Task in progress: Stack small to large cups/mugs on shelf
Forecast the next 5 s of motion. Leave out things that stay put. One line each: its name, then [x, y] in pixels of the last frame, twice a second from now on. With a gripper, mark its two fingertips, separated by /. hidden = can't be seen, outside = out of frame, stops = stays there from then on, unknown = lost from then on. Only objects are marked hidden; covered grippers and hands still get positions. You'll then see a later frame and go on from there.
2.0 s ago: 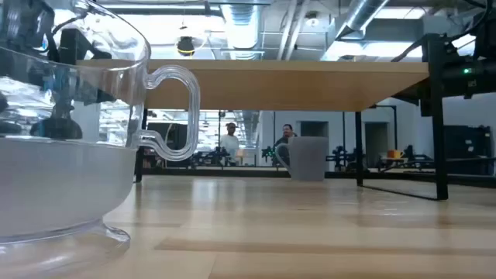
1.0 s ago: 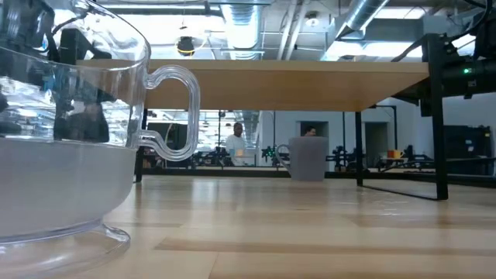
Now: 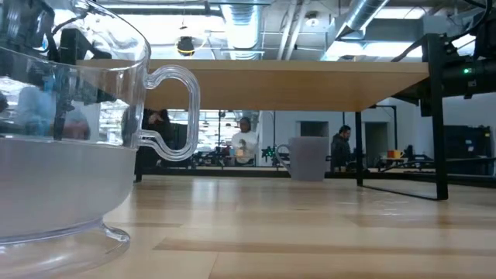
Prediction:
robot's right gripper: [376, 89]/[376, 90] [376, 89]/[376, 90] [376, 89]/[376, 90] [376, 89]/[376, 90] [376, 89]/[376, 90] [376, 83]/[377, 84] [387, 26]/[386, 29] [377, 9]/[376, 13] outside outside/[376, 4] [364, 0]/[362, 9]

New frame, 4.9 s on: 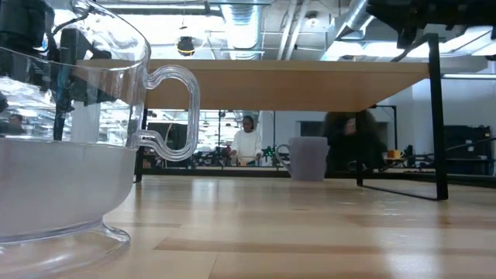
robot's right gripper: outside/[366, 9] outside outside outside [331, 24]/[332, 27] [332, 64]/[335, 66] [318, 97]/[322, 99] [313, 99]/[318, 101] [311, 98]/[320, 102] [309, 100]/[319, 105] [310, 134]/[321, 136]

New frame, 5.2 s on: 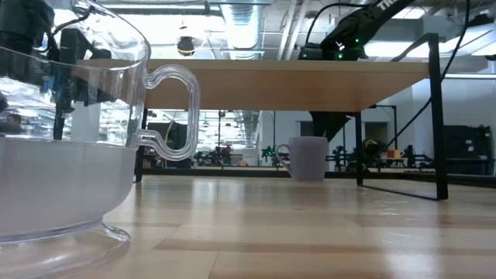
pale lavender mug: [305, 159] [305, 159] [305, 159] [308, 159] [311, 159] [307, 146] [303, 125] [309, 84] [310, 44] [306, 19] [312, 24]
robot's right gripper: [313, 139]/[324, 140] [312, 138]/[321, 140] [314, 138]/[320, 140] [313, 138]/[320, 140] [315, 153]/[320, 154] [315, 152]/[316, 152] [302, 119]/[303, 120] [310, 87]/[311, 88] [313, 51]/[314, 52] [309, 15]/[310, 17] [315, 34]/[316, 36]

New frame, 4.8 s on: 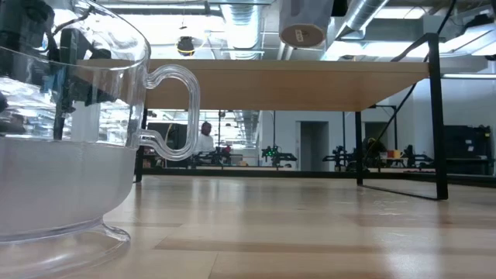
pale lavender mug: [305, 14] [318, 36] [318, 42] [311, 41] stops
robot's right gripper: [310, 14]/[311, 16] [324, 49]/[325, 51] [319, 55]/[320, 57] [315, 54]/[315, 56] [310, 55]/[311, 56] [315, 61]/[315, 63] [308, 62]/[310, 66] [309, 62]/[311, 66] [310, 61]/[312, 66] [309, 57]/[314, 69] [308, 43]/[314, 60]

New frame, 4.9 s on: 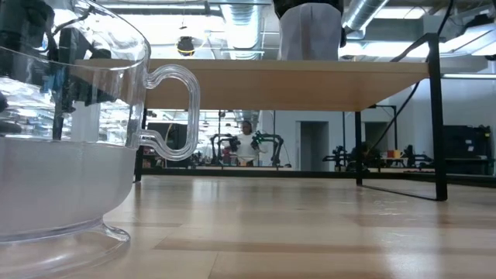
robot's right gripper: [310, 50]/[316, 66] [310, 18]/[315, 35] [305, 10]/[307, 16] outside outside [370, 6]/[370, 6] [383, 20]/[383, 20] [395, 44]/[395, 44] [397, 63]/[397, 63] [396, 70]/[395, 70] [396, 73]/[396, 74]

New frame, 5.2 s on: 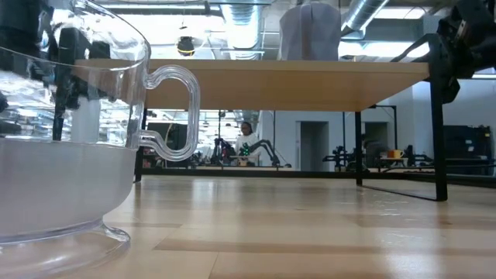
robot's left gripper: [130, 82]/[130, 82] [132, 28]/[133, 21] outside outside outside outside outside outside outside outside outside

